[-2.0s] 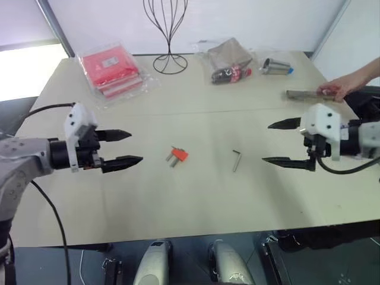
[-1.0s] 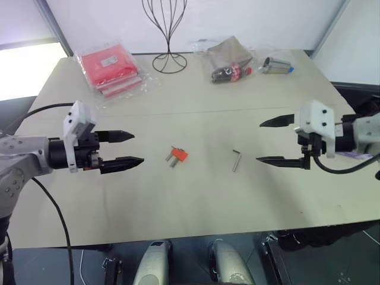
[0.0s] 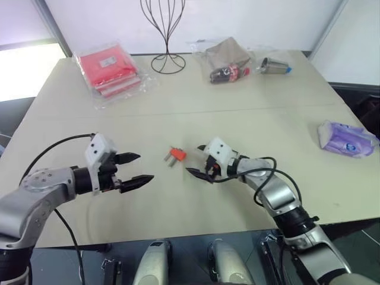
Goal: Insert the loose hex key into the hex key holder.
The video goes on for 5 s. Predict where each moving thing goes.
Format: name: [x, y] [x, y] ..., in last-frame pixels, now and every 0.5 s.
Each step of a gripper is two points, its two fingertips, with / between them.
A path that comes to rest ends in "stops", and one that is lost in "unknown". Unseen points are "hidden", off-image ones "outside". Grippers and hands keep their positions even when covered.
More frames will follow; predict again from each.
orange hex key holder: [176, 156] [175, 156] [176, 153] [185, 136] [176, 120] [173, 121] stops
left gripper: [141, 156]/[154, 176] [136, 155]/[151, 175] [136, 153]/[151, 174] [139, 142]/[154, 161] [157, 110]/[169, 130] [170, 111]/[177, 132] [171, 113]/[178, 134] [170, 115]/[179, 133] [170, 117]/[179, 131] [173, 117]/[180, 128] [175, 118]/[181, 126]
right gripper: [197, 147]/[186, 169] [186, 144]/[175, 164] [185, 145]/[178, 158] [192, 130]/[191, 138] [185, 111]/[186, 124] [182, 113]/[183, 125] [181, 114]/[183, 126] [181, 113]/[183, 126] [182, 112]/[183, 125] [182, 110]/[183, 126] [182, 105]/[183, 128]

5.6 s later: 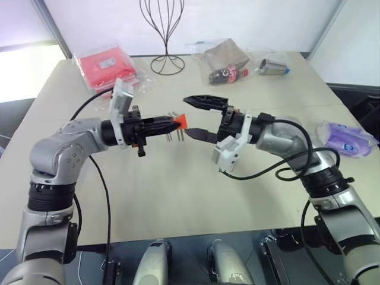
orange hex key holder: [176, 125] [175, 128] [173, 129] [173, 131] [172, 132] [172, 133] [173, 129] [172, 121] [176, 118] stops
silver L-shaped hex key: [234, 160] [235, 160] [237, 159] [237, 160] [238, 160] [232, 152] [206, 113] [183, 81] [179, 84] [181, 92] [183, 93]
left gripper: [178, 120]/[181, 124] [177, 123]/[180, 127] [175, 125]/[178, 129] [175, 126]/[178, 131] [175, 128]/[178, 132] [175, 129]/[178, 134] [175, 125]/[178, 129] [174, 116]/[178, 121] [178, 113]/[181, 117] stops
right gripper: [183, 99]/[183, 131] [210, 116]/[203, 142] [234, 134]/[221, 155] [233, 142]/[224, 156] [233, 149]/[228, 157] [227, 145]/[226, 148] [206, 105]/[204, 108] [186, 68]/[184, 72] [180, 71]/[179, 74] [183, 79]/[181, 82] [184, 80]/[183, 83]

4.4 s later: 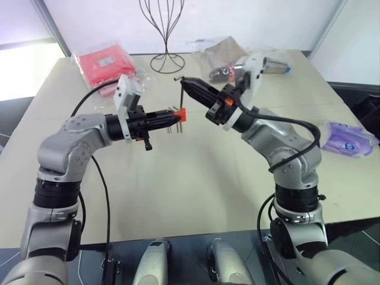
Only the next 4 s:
orange hex key holder: [176, 118] [176, 119] [175, 119] [175, 119] [177, 121] [177, 120] [181, 125] [200, 148] [213, 161]
silver L-shaped hex key: [181, 91] [183, 93] [182, 93] [181, 95] [182, 96] [183, 102] [187, 124] [205, 147] [218, 160]
left gripper: [178, 113]/[181, 118] [177, 114]/[180, 118] [176, 114]/[180, 118] [177, 114]/[180, 119] [178, 116]/[182, 120] [178, 115]/[182, 119] [182, 120]/[186, 124] [200, 143]/[204, 146] [214, 156]/[217, 159]
right gripper: [182, 78]/[181, 82] [184, 80]/[183, 83] [183, 80]/[182, 84] [182, 82]/[181, 86] [182, 84]/[181, 87] [185, 90]/[181, 97] [203, 107]/[188, 130] [251, 117]/[234, 139] [262, 116]/[240, 137]

